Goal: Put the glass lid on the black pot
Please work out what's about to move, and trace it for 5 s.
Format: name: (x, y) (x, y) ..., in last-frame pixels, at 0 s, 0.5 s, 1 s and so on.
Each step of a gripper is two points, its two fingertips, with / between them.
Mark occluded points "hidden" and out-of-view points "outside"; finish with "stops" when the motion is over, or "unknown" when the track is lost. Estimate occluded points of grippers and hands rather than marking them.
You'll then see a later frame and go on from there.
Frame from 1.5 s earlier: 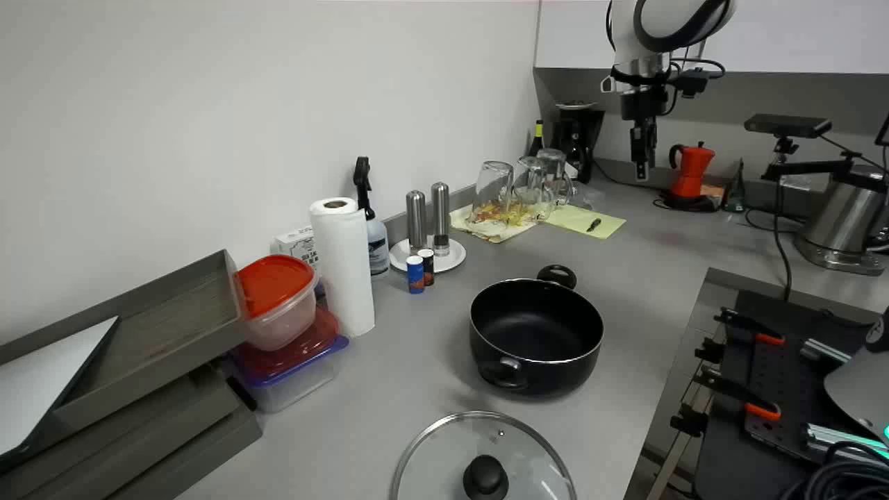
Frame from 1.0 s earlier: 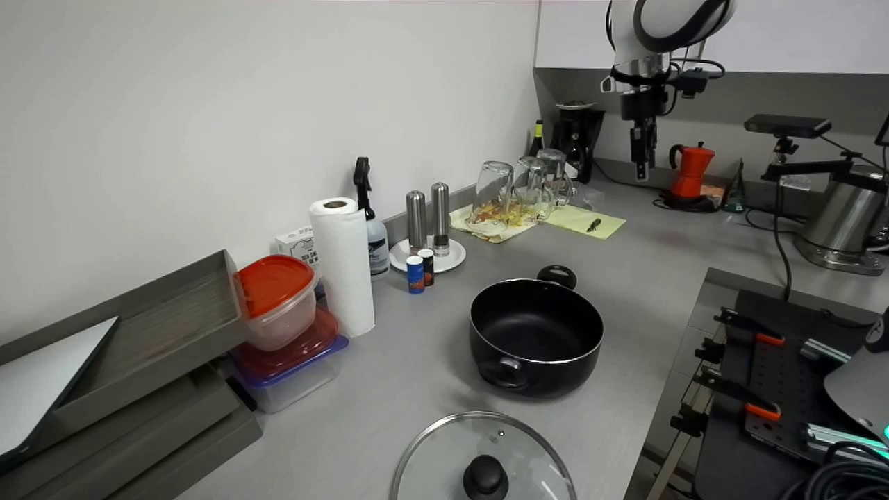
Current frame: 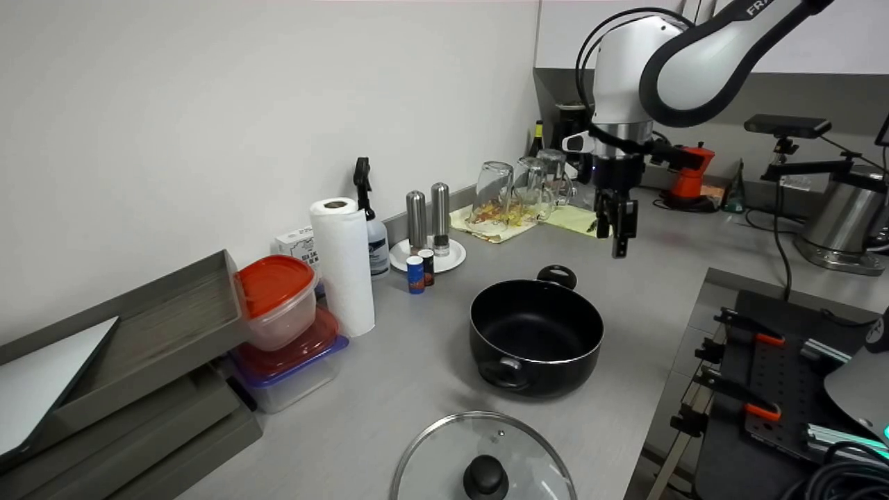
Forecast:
glass lid with black knob: (483, 487) (483, 487) (483, 487) (483, 487) (483, 487) (483, 487) (479, 489) (461, 484) (445, 485) (429, 487) (426, 442)
gripper: (602, 236)/(617, 255) (570, 277)/(601, 305) (538, 337)/(585, 371) (512, 390)/(572, 426) (497, 448)/(568, 482) (464, 465)/(527, 495) (448, 458)/(500, 485) (444, 458)/(474, 473) (440, 461)/(471, 477) (416, 466)/(454, 484) (414, 408)/(449, 428)

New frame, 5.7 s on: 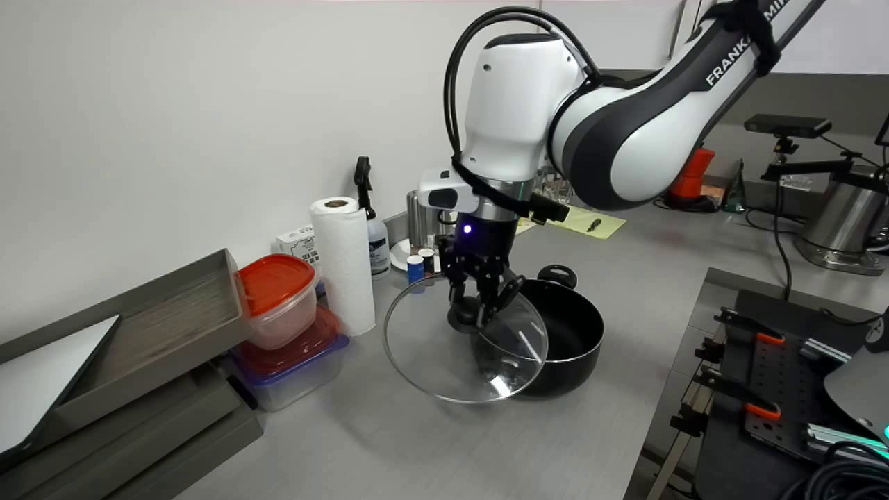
glass lid with black knob: (465, 336) (503, 293) (525, 287) (539, 296) (541, 304) (537, 309) stops
gripper: (456, 304)/(479, 321) (495, 266)/(512, 280) (520, 257)/(533, 271) (534, 271)/(547, 285) (534, 279)/(548, 294) (531, 284)/(544, 299) stops

